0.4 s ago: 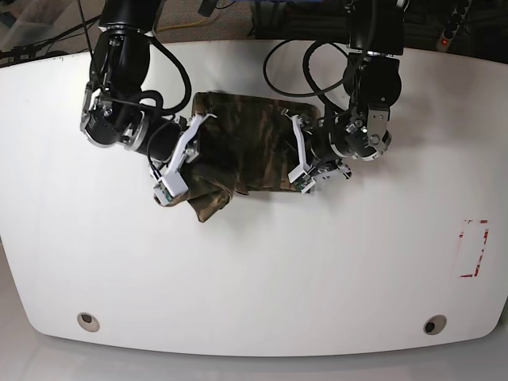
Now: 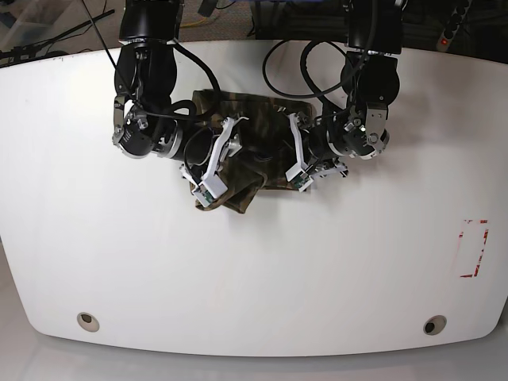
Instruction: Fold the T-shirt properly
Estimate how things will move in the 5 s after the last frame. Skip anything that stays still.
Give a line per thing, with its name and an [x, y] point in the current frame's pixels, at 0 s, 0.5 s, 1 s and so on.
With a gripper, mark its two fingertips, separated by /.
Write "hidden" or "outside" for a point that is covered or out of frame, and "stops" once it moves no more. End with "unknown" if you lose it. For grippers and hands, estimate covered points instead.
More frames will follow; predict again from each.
camouflage T-shirt: [254, 147] [260, 148] [266, 150] [273, 151] [276, 152] [276, 150] [278, 149] [291, 154] [303, 159] [311, 158] [334, 154]
robot's left gripper: [290, 154]/[278, 142] [318, 175]/[301, 163] [399, 180]/[379, 169] [427, 162]/[407, 152] [409, 166]/[390, 154] [356, 184]/[338, 168] [305, 158]/[292, 138] [318, 142]/[305, 123] [357, 182]/[344, 162] [326, 174]/[311, 155] [338, 190]/[306, 171]
robot's right gripper: [266, 160]/[251, 170] [281, 150]/[254, 171] [277, 130]/[252, 155] [312, 111]/[291, 137] [264, 140]/[241, 164] [275, 91]/[267, 99] [225, 154]/[215, 162] [217, 187]/[208, 191] [211, 193]/[201, 199] [231, 173]/[221, 180] [280, 120]/[272, 130]

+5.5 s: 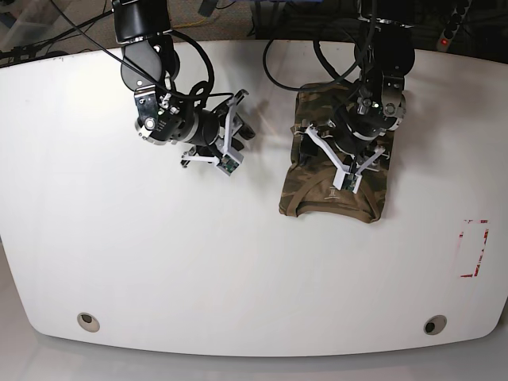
camouflage T-shirt: [339, 152] [367, 163] [474, 150] [480, 146] [486, 143] [491, 140] stops
robot's left gripper: [340, 181]/[306, 173] [370, 170]/[338, 163] [475, 156]/[447, 147] outside/[491, 155] [468, 212]/[435, 204] [407, 163]/[373, 156] [409, 61]/[372, 54] outside outside outside [372, 8]/[346, 7]
robot's right gripper: [253, 136]/[244, 146] [235, 144]/[225, 152] [216, 164]/[205, 173] [219, 165]/[208, 174] [174, 195]/[162, 202] [131, 167]/[119, 169] [136, 75]/[123, 78] outside outside [182, 4]/[173, 3] [186, 12]/[177, 11]

